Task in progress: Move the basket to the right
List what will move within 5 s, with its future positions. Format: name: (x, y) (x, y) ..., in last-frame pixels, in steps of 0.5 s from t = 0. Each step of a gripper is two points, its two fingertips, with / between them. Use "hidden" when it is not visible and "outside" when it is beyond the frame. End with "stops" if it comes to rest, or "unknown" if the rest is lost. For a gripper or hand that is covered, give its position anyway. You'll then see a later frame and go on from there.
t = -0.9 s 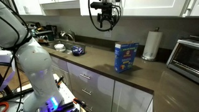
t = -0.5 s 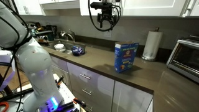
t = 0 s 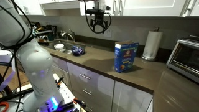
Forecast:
wire basket with blue packets: (78, 50) (78, 50) (78, 50) (78, 50) (78, 50) (78, 50) (79, 50) (79, 50) (81, 50) (86, 48) (93, 46)
gripper: (103, 33)/(95, 32) (98, 37)/(90, 36) (97, 38)/(89, 37) (88, 43)/(81, 41) (89, 44)/(83, 42) (87, 48)/(82, 46) (86, 50)/(82, 49) (85, 50)/(85, 50) (86, 49)/(86, 49) (92, 46)/(92, 46) (99, 45)/(99, 45)

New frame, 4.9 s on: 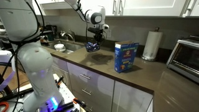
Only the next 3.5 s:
wire basket with blue packets: (92, 46) (99, 47) (105, 47) (106, 49) (107, 52) (107, 53) stops
gripper: (98, 45)/(98, 45) (106, 45)/(105, 44) (111, 46)/(111, 46) (112, 51)/(112, 50) (112, 53)/(112, 53) (112, 53)/(109, 51) (108, 50)/(103, 47) (100, 46)/(94, 43)

